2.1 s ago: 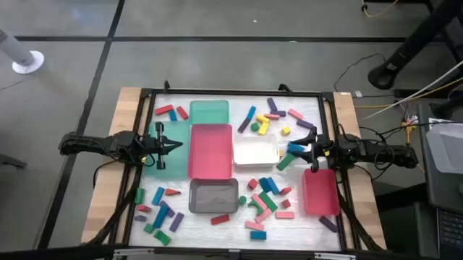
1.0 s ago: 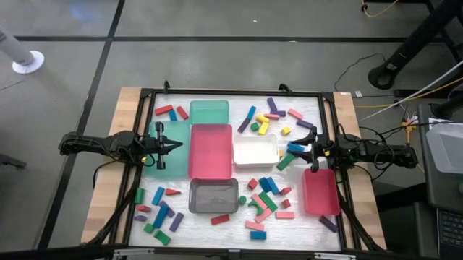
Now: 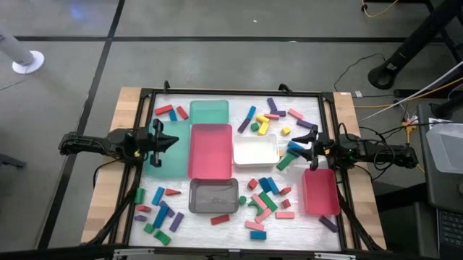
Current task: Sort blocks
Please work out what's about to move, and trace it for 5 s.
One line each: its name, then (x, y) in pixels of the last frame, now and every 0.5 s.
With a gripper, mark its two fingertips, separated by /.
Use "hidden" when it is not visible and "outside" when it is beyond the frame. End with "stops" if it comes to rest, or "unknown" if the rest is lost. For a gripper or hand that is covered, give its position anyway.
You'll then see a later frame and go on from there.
robot's left gripper: (179, 139)/(179, 139) (180, 139)/(180, 139) (193, 164)/(193, 165) (190, 187)/(190, 192) (176, 199)/(176, 205) (178, 200)/(177, 206) (179, 189)/(178, 196) (175, 187)/(174, 194) (175, 188)/(175, 194) (175, 196)/(175, 198) (172, 189)/(173, 192)

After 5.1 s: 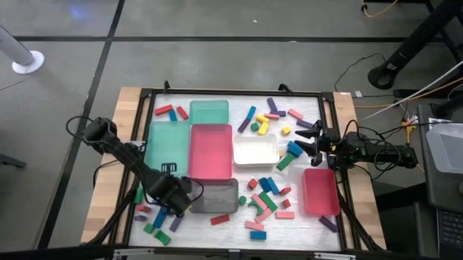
robot's left gripper: (175, 185)/(175, 188) (196, 154)/(196, 157) (209, 147)/(209, 150) (208, 143)/(210, 151) (209, 142)/(211, 150) (209, 142)/(211, 150) (210, 142)/(211, 150) (209, 142)/(211, 150) (209, 142)/(211, 150) (209, 142)/(211, 150) (224, 138)/(225, 146)
robot's right gripper: (294, 142)/(294, 133) (296, 133)/(298, 125) (301, 120)/(306, 114) (306, 110)/(314, 105) (300, 104)/(308, 100) (296, 112)/(302, 108) (292, 114)/(298, 110) (289, 117)/(295, 112) (290, 117)/(294, 114) (296, 117)/(298, 116) (303, 135)/(304, 133)

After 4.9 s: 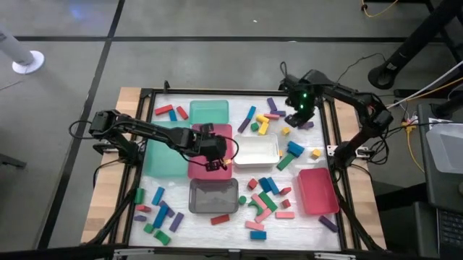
robot's left gripper: (220, 141)/(221, 149) (234, 124)/(236, 132) (243, 115)/(246, 122) (250, 106)/(253, 112) (256, 99)/(260, 105) (251, 104)/(256, 108) (249, 108)/(254, 112) (249, 109)/(254, 113) (251, 103)/(256, 108) (231, 107)/(234, 113) (224, 117)/(227, 123)
robot's right gripper: (301, 129)/(302, 127) (303, 155)/(304, 153) (322, 180)/(324, 177) (319, 190)/(323, 185) (325, 182)/(330, 175) (316, 168)/(320, 161) (310, 156)/(315, 150) (308, 144)/(312, 137) (296, 131)/(300, 124) (292, 125)/(296, 120) (286, 128)/(291, 124)

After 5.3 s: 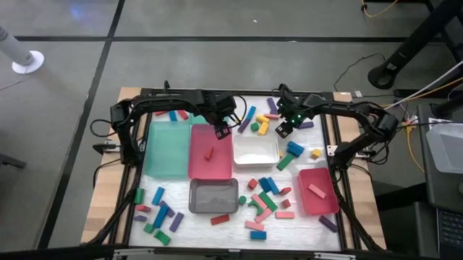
yellow cube: hidden hidden hidden hidden hidden hidden hidden (266, 140) (251, 151) (240, 153) (238, 152)
robot's left gripper: (221, 120)/(224, 126) (221, 120)/(224, 126) (221, 120)/(224, 126) (221, 120)/(224, 126) (221, 120)/(224, 126) (214, 120)/(217, 126) (196, 142)/(199, 149) (182, 173)/(186, 181) (170, 193)/(175, 200) (168, 210)/(174, 216) (161, 203)/(168, 208)
robot's right gripper: (285, 131)/(290, 127) (285, 130)/(289, 126) (285, 132)/(290, 128) (285, 131)/(290, 126) (283, 134)/(288, 130) (285, 130)/(288, 126) (283, 128)/(287, 123) (267, 143)/(268, 137) (260, 149)/(261, 142) stops

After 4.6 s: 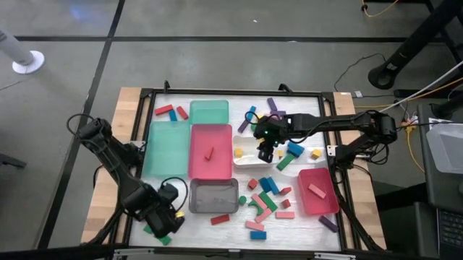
long blue block: hidden hidden hidden (158, 220) (157, 222) (156, 223) (156, 223) (156, 222) (158, 225) (179, 211) (202, 195)
robot's left gripper: (166, 211)/(172, 216) (159, 203)/(166, 208) (161, 207)/(168, 211) (163, 209)/(169, 213) (164, 213)/(169, 217) (161, 213)/(167, 220) (162, 212)/(168, 220) (161, 211)/(166, 217) (164, 216)/(167, 220) (182, 208)/(185, 211) (209, 182)/(212, 187)
robot's right gripper: (258, 149)/(260, 142) (257, 149)/(259, 143) (257, 150)/(259, 143) (257, 150)/(259, 143) (257, 150)/(259, 144) (257, 150)/(259, 144) (257, 150)/(259, 144) (257, 150)/(259, 144) (257, 150)/(259, 144) (257, 150)/(259, 144) (258, 163)/(259, 157)

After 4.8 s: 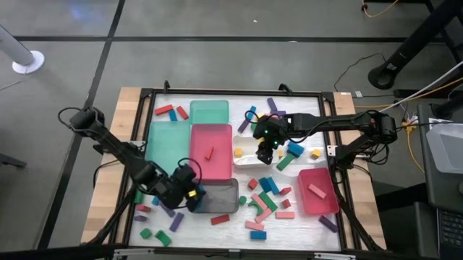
long blue block: (196, 197) (211, 192) stops
robot's right gripper: (257, 155)/(259, 149) (260, 178)/(260, 170) (254, 191)/(251, 184) (250, 189)/(248, 182) (248, 179)/(251, 172) (250, 179)/(254, 173) (251, 181)/(254, 174) (256, 186)/(258, 179) (273, 187)/(274, 179) (287, 190)/(287, 182) (286, 190)/(286, 182)

